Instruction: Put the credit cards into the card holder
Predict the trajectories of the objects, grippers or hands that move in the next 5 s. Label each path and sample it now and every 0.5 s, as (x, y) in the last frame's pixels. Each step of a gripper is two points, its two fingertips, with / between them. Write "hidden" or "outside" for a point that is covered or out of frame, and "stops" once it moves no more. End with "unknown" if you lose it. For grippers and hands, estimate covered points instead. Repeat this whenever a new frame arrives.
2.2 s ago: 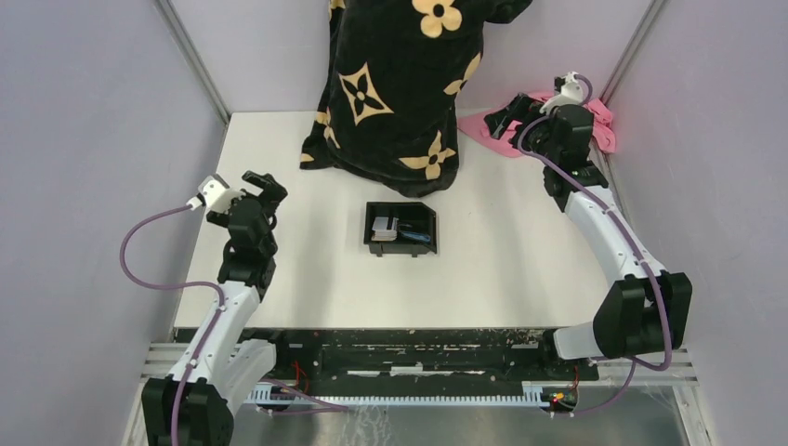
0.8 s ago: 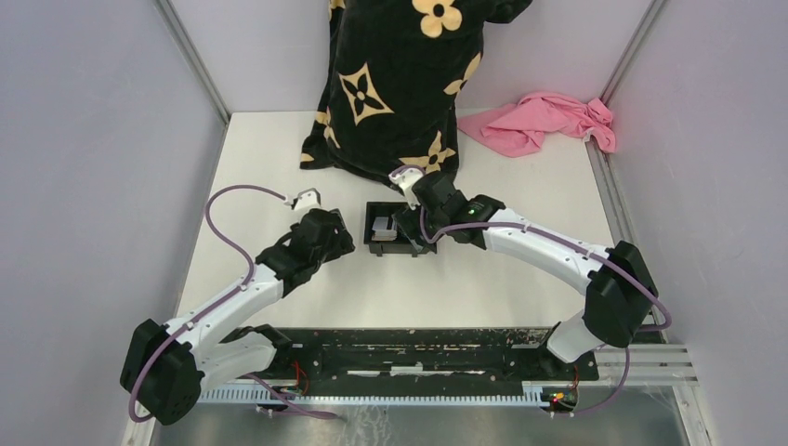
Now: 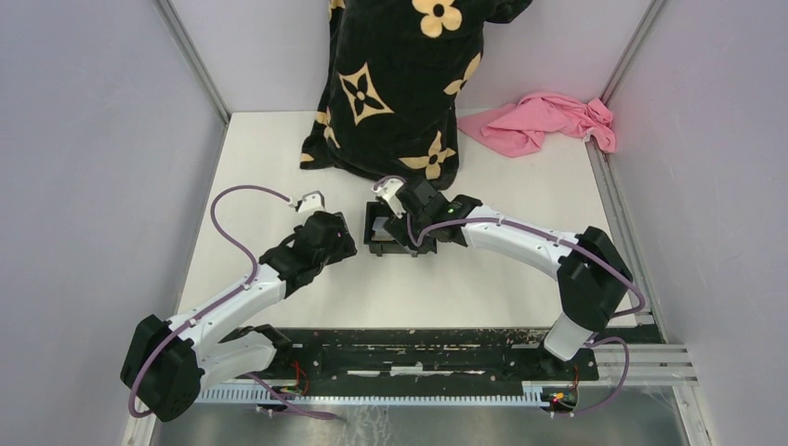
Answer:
robot's left gripper: (328, 248)/(351, 240) (327, 247)/(350, 240) (327, 247)/(350, 240) (326, 247)/(349, 239) (329, 236)/(352, 228) (332, 218)/(355, 209) (325, 239)/(341, 230) (325, 253)/(338, 245) (325, 256)/(339, 248) (348, 254)/(363, 248) (389, 264)/(406, 264)
robot's right gripper: (407, 243)/(423, 223) (401, 239)/(416, 220) (404, 234)/(413, 223) (412, 224)/(413, 224) (407, 203)/(407, 203) (414, 202)/(414, 202) (414, 260)/(414, 260) (418, 285)/(418, 285) (394, 302)/(401, 289) (405, 273)/(423, 260) (429, 278)/(449, 271)

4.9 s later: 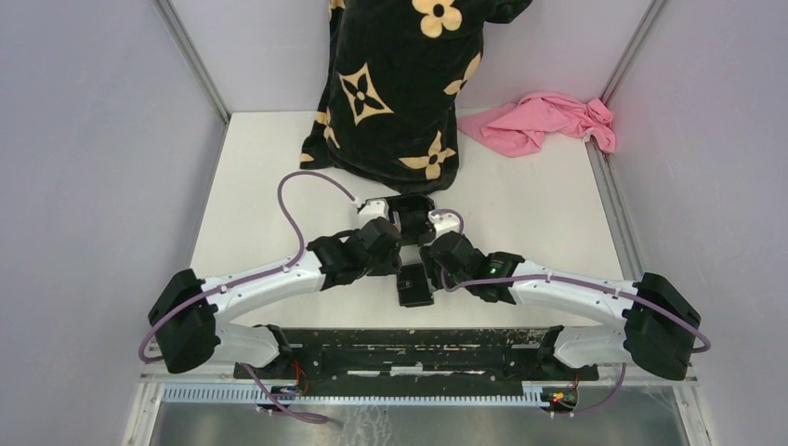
black card holder wallet: (415, 285) (415, 285) (415, 285) (415, 285) (415, 285) (411, 284) (408, 283) (404, 282) (400, 284) stops
robot's left gripper: (382, 261)/(399, 261) (398, 274)/(415, 277) (397, 277)/(415, 281) (396, 280)/(413, 284) (397, 280)/(412, 284) (394, 278)/(406, 281) (392, 277)/(401, 280) (392, 278)/(400, 279) (383, 279)/(390, 279) (365, 278)/(370, 277) (369, 280)/(373, 280)
robot's right gripper: (426, 275)/(447, 267) (429, 285)/(448, 282) (422, 285)/(439, 285) (419, 283)/(436, 284) (418, 282)/(430, 283) (419, 281)/(425, 281) (419, 280)/(419, 280) (419, 280)/(419, 280) (413, 281)/(413, 281) (413, 282)/(413, 282) (420, 280)/(424, 280)

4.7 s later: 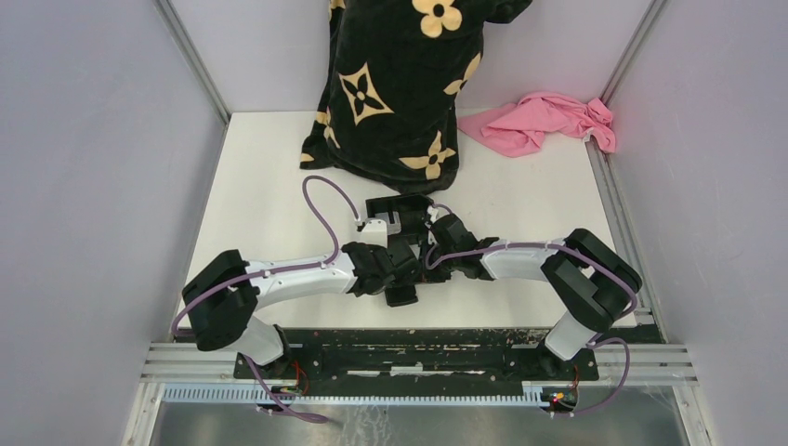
robot's left gripper: (367, 277)/(371, 277) (357, 286)/(367, 286) (352, 283)/(368, 282) (334, 269)/(344, 266) (315, 277)/(322, 273) (316, 279)/(323, 274) (320, 279)/(327, 275) (338, 277)/(346, 274) (351, 266)/(358, 263) (358, 253)/(365, 250) (367, 249)/(375, 246)
robot's right gripper: (415, 282)/(415, 282) (431, 275)/(436, 274) (452, 281)/(459, 279) (415, 287)/(417, 286) (372, 294)/(374, 293) (374, 301)/(376, 300) (412, 287)/(413, 287) (437, 269)/(439, 269) (423, 287)/(425, 286) (420, 289)/(421, 289) (423, 284)/(424, 283)

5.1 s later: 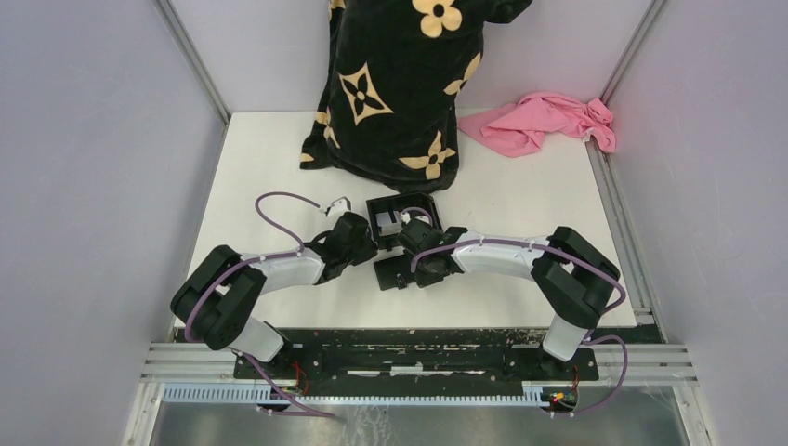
black plastic bin: (403, 219) (403, 219) (403, 219) (403, 219) (403, 219) (403, 219) (403, 219) (403, 219) (407, 214) (412, 208) (423, 209)
silver credit card: (388, 223) (388, 223) (388, 223) (388, 223) (388, 223) (389, 223) (388, 223) (388, 222) (391, 216) (396, 208) hidden
stack of credit cards: (388, 224) (388, 224) (388, 224) (388, 224) (388, 224) (389, 224) (388, 224) (388, 224) (391, 219) (396, 210) hidden
robot's left gripper: (369, 250)/(376, 247) (369, 262)/(375, 259) (372, 276)/(378, 273) (376, 287)/(382, 284) (355, 271)/(372, 265) (332, 266)/(362, 252) (331, 265)/(357, 250) stops
robot's right gripper: (423, 282)/(424, 282) (421, 279)/(422, 278) (420, 275)/(420, 275) (421, 270)/(424, 269) (428, 238)/(444, 229) (413, 221)/(437, 201) (409, 246)/(424, 226) (408, 243)/(420, 223) (412, 236)/(421, 222) (417, 228)/(424, 218) (426, 230)/(431, 224)

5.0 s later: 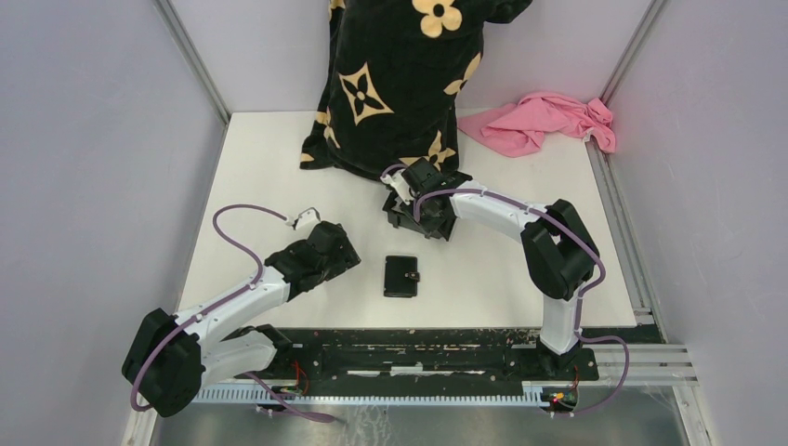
black plastic bin: (421, 208) (446, 212) (465, 211) (485, 209) stops
robot's left gripper: (330, 268)/(354, 255) (333, 267)/(358, 255) (341, 267)/(366, 258) (344, 268)/(369, 260) (348, 261)/(373, 253) (351, 261)/(376, 253) (354, 261)/(378, 254) (356, 262)/(379, 255) (359, 259)/(381, 253) stops
robot's right gripper: (425, 229)/(430, 224) (436, 230)/(439, 228) (465, 222)/(468, 220) (457, 224)/(476, 219) (456, 205)/(480, 199) (469, 189)/(492, 187) (468, 190)/(489, 190) (469, 188)/(484, 191) stops

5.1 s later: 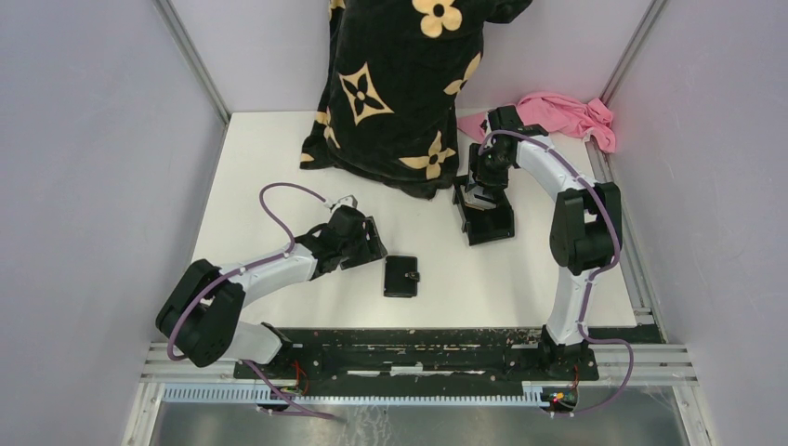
silver credit card: (481, 196) (481, 196) (479, 195) (476, 195) (478, 195) (484, 194) (482, 187) (459, 215) (438, 242) (424, 251) (414, 250)
robot's left gripper: (363, 258)/(385, 251) (362, 262)/(384, 256) (362, 263)/(384, 256) (362, 263)/(384, 257) (364, 263)/(385, 257) (363, 263)/(385, 256) (366, 237)/(388, 233) (384, 222)/(409, 223) (408, 229)/(425, 237) (412, 238)/(423, 244) (414, 244)/(416, 245)
robot's right gripper: (467, 189)/(483, 191) (467, 191)/(481, 193) (468, 190)/(475, 191) (467, 190)/(470, 190) (473, 189)/(473, 189) (486, 188)/(486, 188) (488, 177)/(488, 177) (467, 204)/(467, 204) (446, 238)/(446, 238) (435, 241)/(435, 241) (427, 239)/(427, 239)

